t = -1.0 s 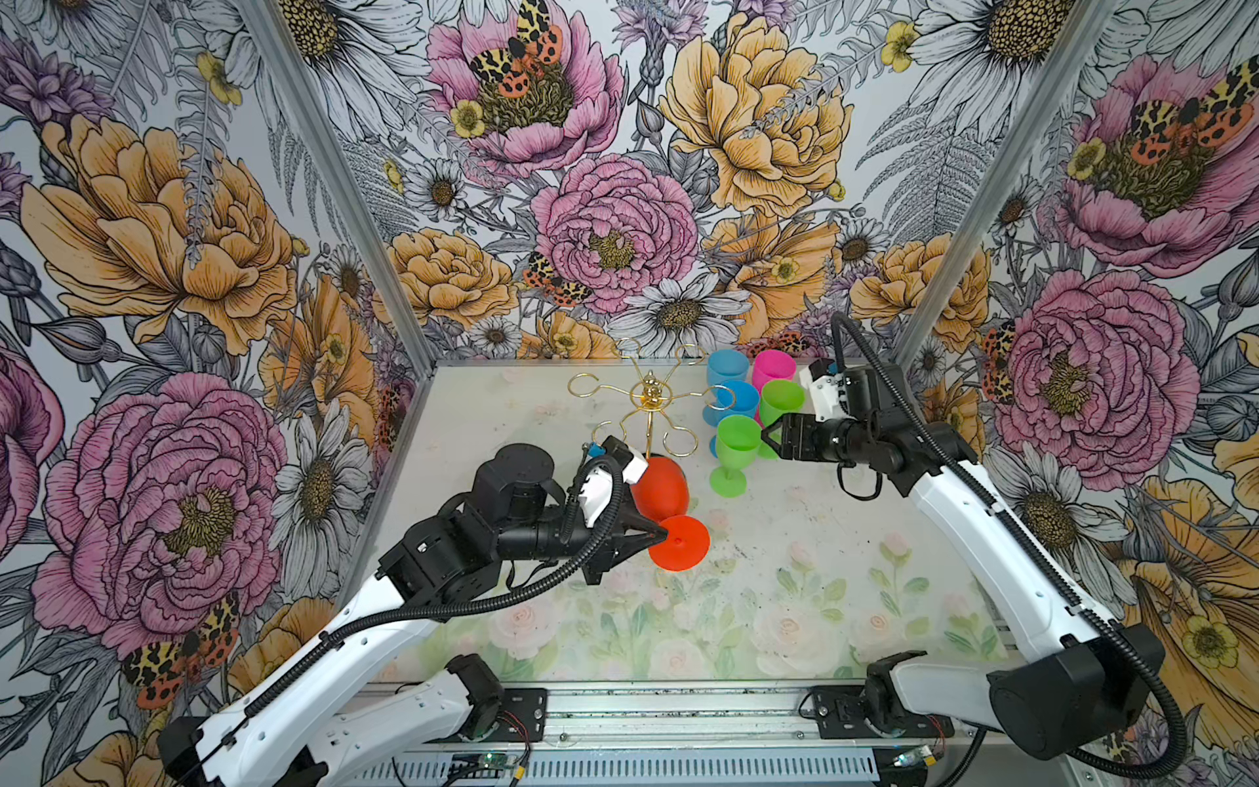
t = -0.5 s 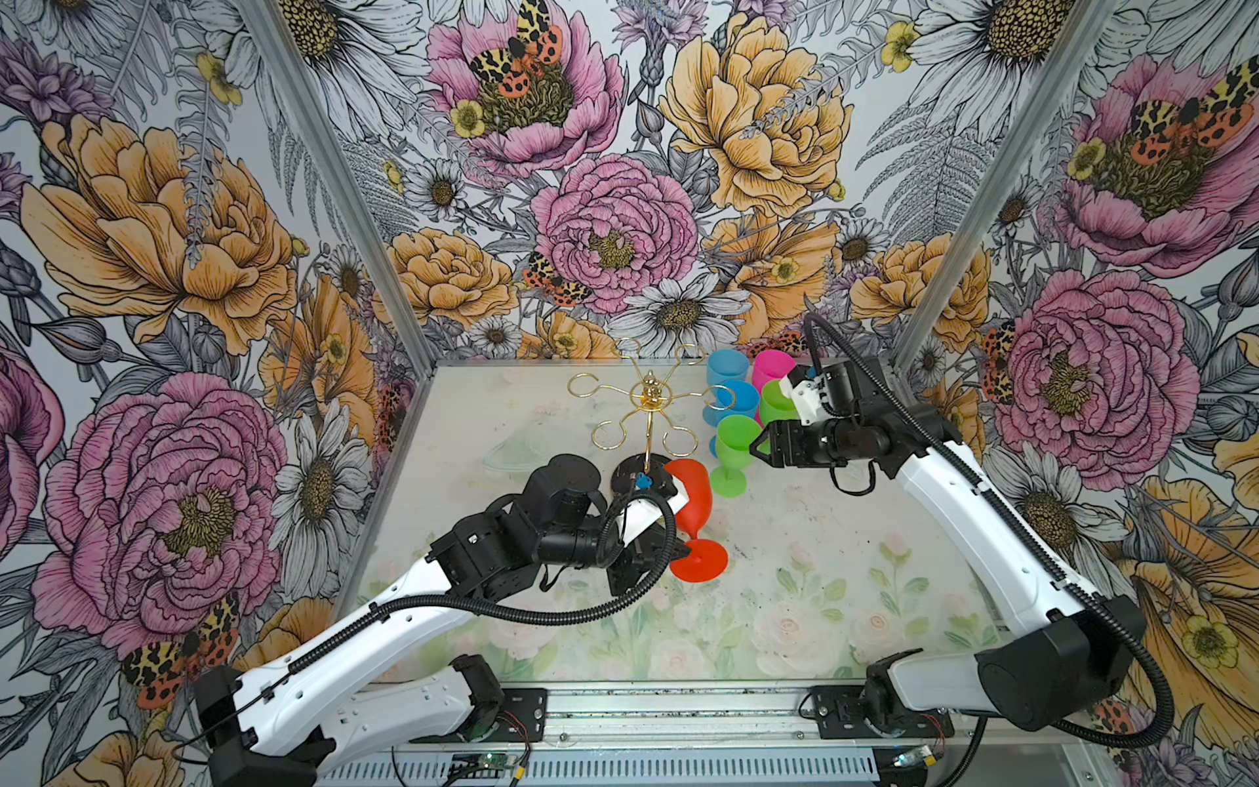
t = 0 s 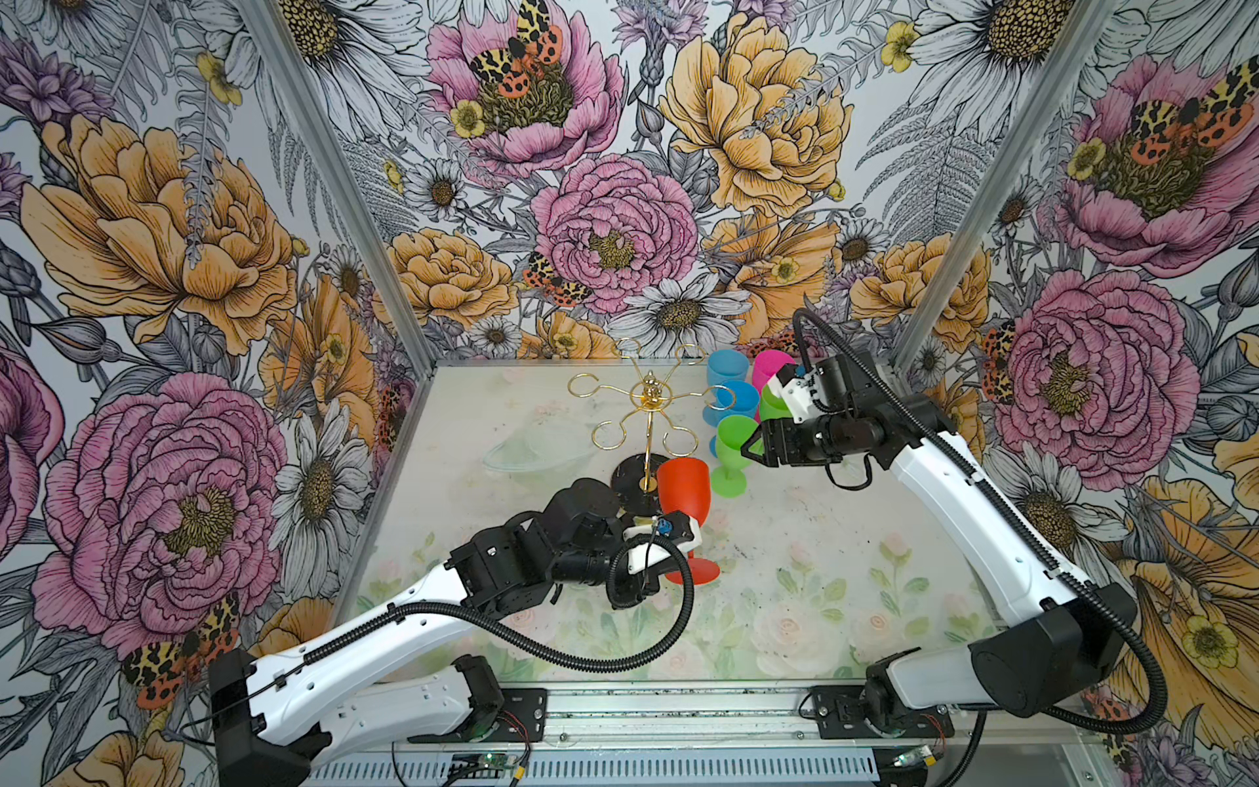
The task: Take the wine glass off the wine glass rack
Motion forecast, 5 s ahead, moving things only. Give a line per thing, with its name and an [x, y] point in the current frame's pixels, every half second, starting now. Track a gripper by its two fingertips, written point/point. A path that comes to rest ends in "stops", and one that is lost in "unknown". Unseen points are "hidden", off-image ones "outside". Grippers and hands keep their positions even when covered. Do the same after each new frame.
red wine glass: [687, 508] [693, 506] [694, 504] [701, 501] [705, 498] [706, 495] [709, 495] [715, 497] [727, 494] [744, 486] [765, 484]
robot's left gripper: [684, 562]/[684, 565] [685, 573]/[685, 575] [681, 574]/[681, 576] [682, 564]/[682, 566] [683, 560]/[683, 562] [684, 556]/[683, 558] [685, 555]/[684, 557] [688, 554]/[686, 561] [694, 540]/[689, 568] [690, 533]/[691, 570] [640, 494]/[667, 540]
robot's right gripper: [744, 451]/[773, 451] [735, 447]/[762, 447] [727, 451]/[752, 451] [723, 454]/[745, 454] [724, 455]/[740, 456] [723, 453]/[734, 454] [728, 454]/[732, 454] [739, 459]/[739, 459] [754, 455]/[755, 455] [771, 452]/[772, 452] [793, 454]/[794, 454]

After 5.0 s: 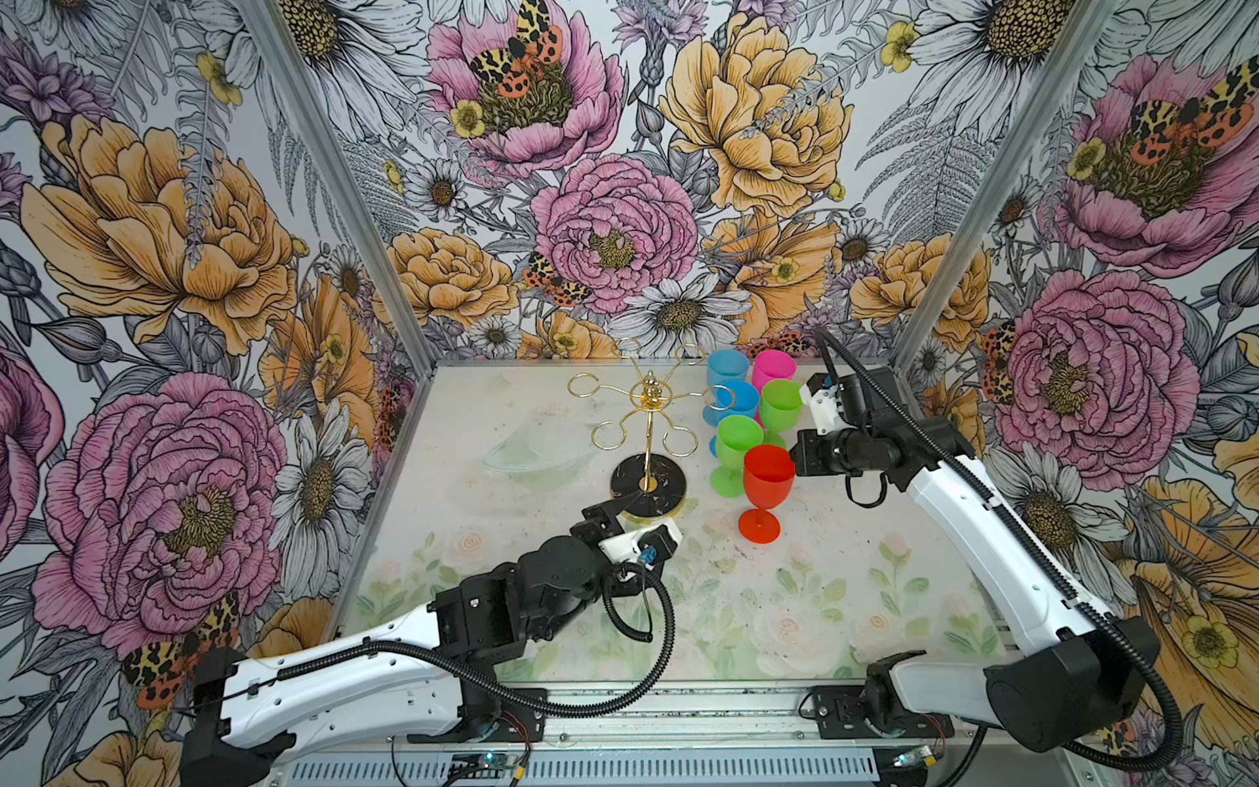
red wine glass: [765, 484] [781, 464] stops
robot's left gripper: [640, 494]/[667, 540] [580, 475]/[624, 512] [546, 468]/[595, 495] [541, 472]/[590, 498] [539, 471]/[589, 497] [539, 472]/[589, 498] [539, 473]/[589, 499] [531, 470]/[581, 492] [496, 450]/[550, 459] [479, 456]/[533, 454] [479, 465]/[529, 461]
robot's right gripper: [793, 454]/[794, 454] [811, 440]/[812, 440] [818, 424]/[819, 424] [819, 426]/[820, 426] [815, 430]/[816, 430] [813, 433]/[814, 434] [812, 435]/[813, 436] [810, 432]/[820, 434] [828, 418]/[855, 425] [840, 426]/[883, 436] [838, 451]/[882, 462]

